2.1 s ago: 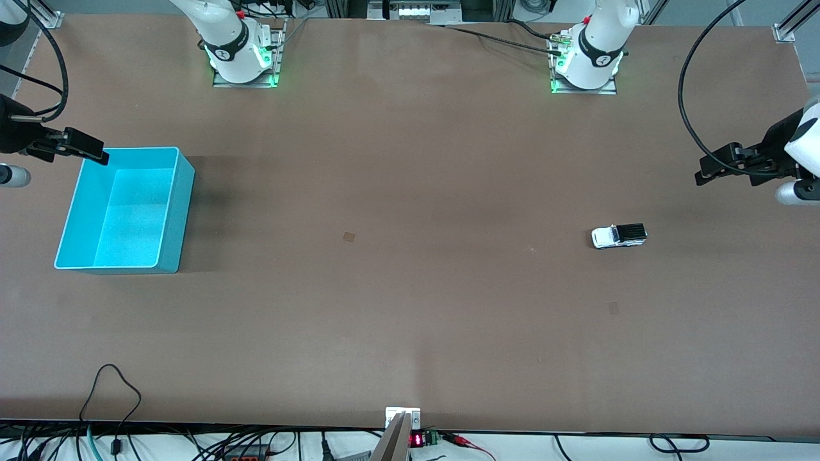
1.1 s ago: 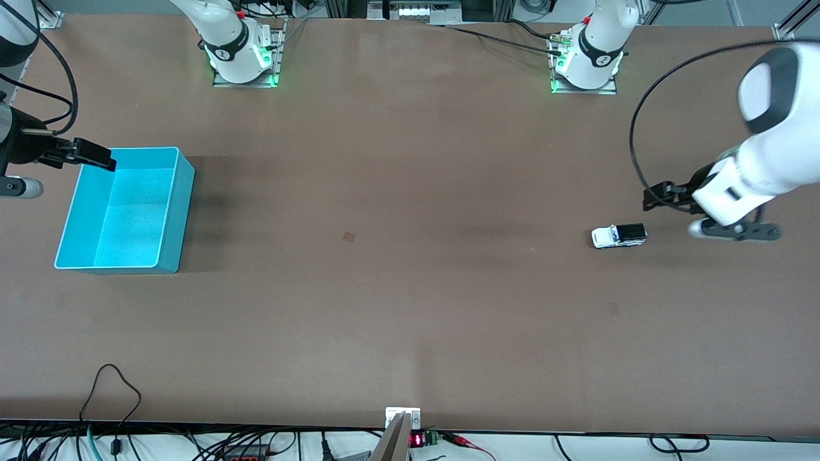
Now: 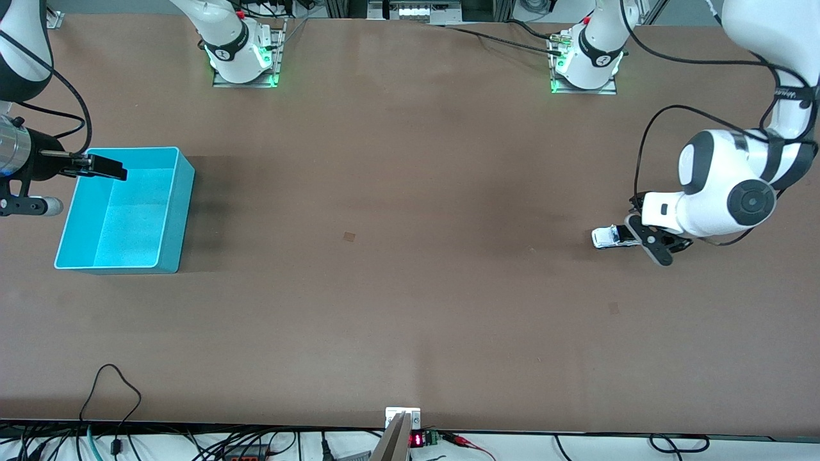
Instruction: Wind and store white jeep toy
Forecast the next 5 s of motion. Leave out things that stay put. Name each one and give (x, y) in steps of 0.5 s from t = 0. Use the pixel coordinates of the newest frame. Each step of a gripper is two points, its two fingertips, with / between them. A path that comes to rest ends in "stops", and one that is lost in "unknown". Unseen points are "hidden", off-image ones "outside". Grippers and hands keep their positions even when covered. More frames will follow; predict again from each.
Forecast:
robot's left gripper: (633, 211)/(655, 240) (631, 217)/(638, 250) (620, 219)/(625, 251) (621, 218)/(625, 249) (622, 226)/(624, 247) stops

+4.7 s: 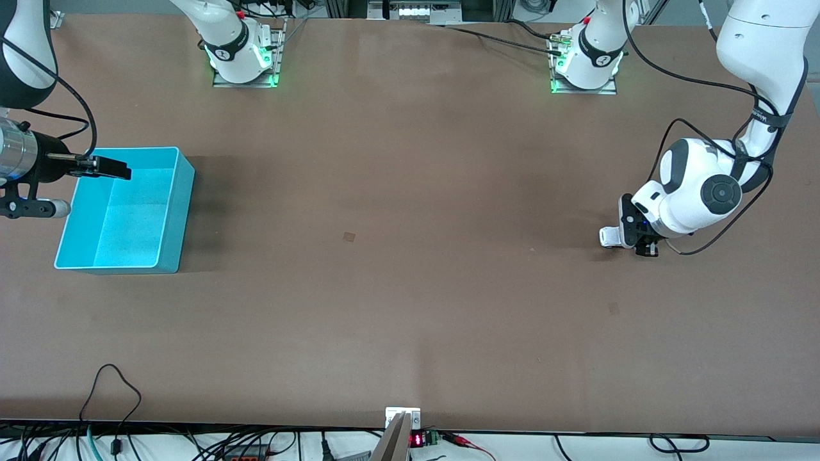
white jeep toy: (627, 234) (628, 235) (629, 235) (638, 235) (653, 235) (669, 234) (682, 235) (695, 236) (657, 234) (615, 233) (543, 231)
robot's left gripper: (630, 228)/(631, 245) (627, 228)/(629, 245) (628, 228)/(630, 245) (637, 228)/(640, 245) (657, 227)/(660, 244) (672, 227)/(675, 244) (691, 228)/(693, 245) (699, 228)/(701, 246) (696, 220)/(698, 253) (704, 217)/(704, 253) (665, 228)/(663, 265)

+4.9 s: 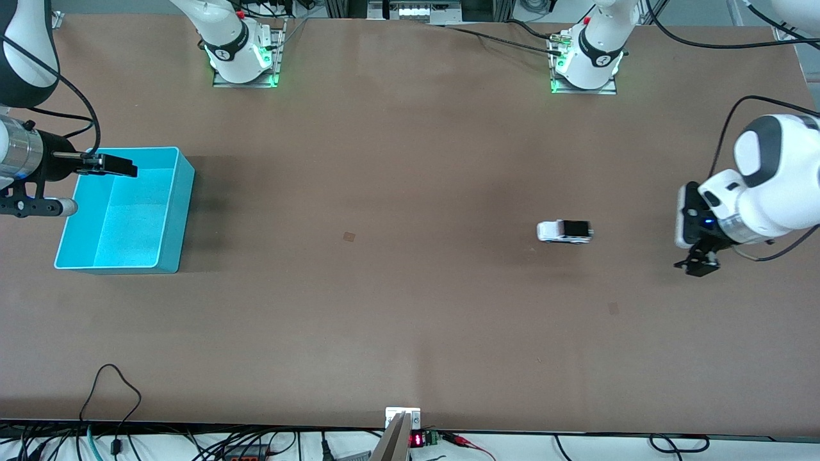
white jeep toy: (565, 232) (478, 228) (398, 225) (323, 222) (271, 220) (249, 219) stops
robot's left gripper: (679, 227)/(677, 264) (626, 228)/(634, 266) (618, 237)/(641, 275) (626, 247)/(661, 279) (637, 243)/(680, 261) (662, 230)/(706, 235) (683, 202)/(729, 204) (689, 195)/(736, 197) stops
robot's right gripper: (90, 169)/(133, 172) (90, 169)/(133, 172) (90, 170)/(133, 171) (90, 169)/(133, 169) (104, 175)/(145, 176) (143, 170)/(176, 188) (189, 174)/(205, 203) (213, 183)/(221, 214) (238, 197)/(242, 227) (246, 202)/(247, 233) (251, 201)/(252, 231)

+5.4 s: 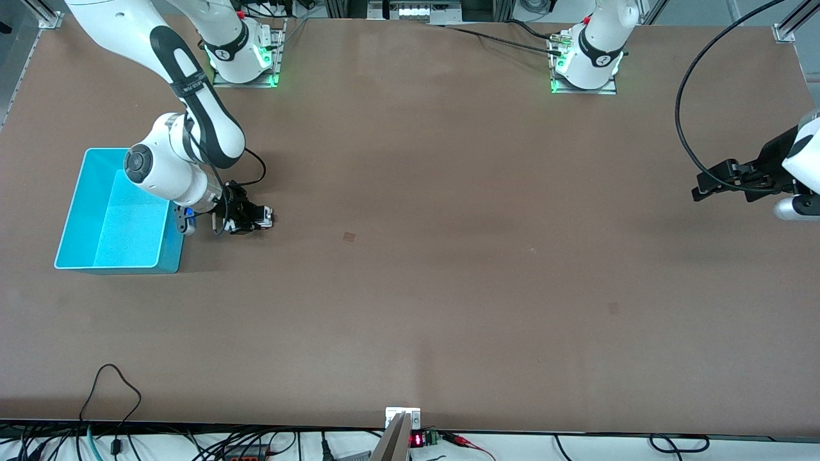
white jeep toy: (249, 219) (238, 218) (192, 212) (157, 209) (130, 208) (133, 211) (141, 216) (148, 212) stops
robot's right gripper: (253, 208)/(256, 226) (247, 207)/(254, 222) (190, 200)/(206, 208) (130, 195)/(150, 195) (118, 197)/(138, 197) (126, 206)/(145, 206) (133, 208)/(152, 208) (141, 202)/(159, 201) (138, 200)/(160, 200) (113, 205)/(147, 204) (57, 195)/(99, 195)

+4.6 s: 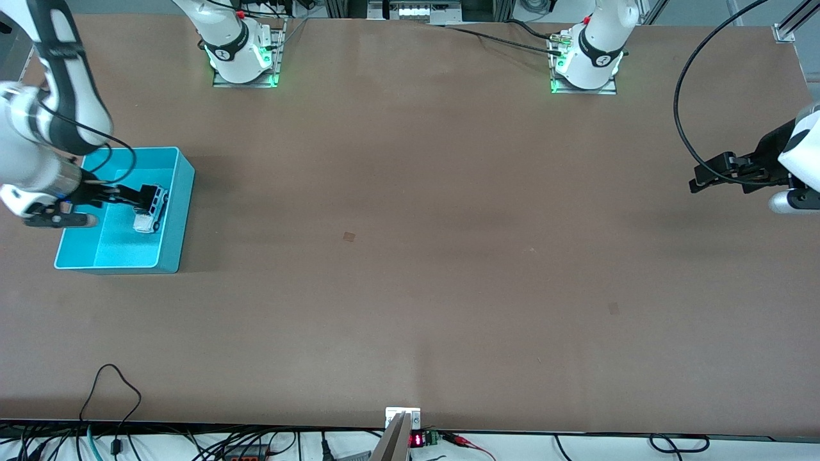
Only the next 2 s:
robot's right gripper: (104, 204)/(139, 204) (48, 190)/(91, 190) (7, 153)/(56, 152) (40, 154)/(88, 151) (47, 157)/(96, 153)

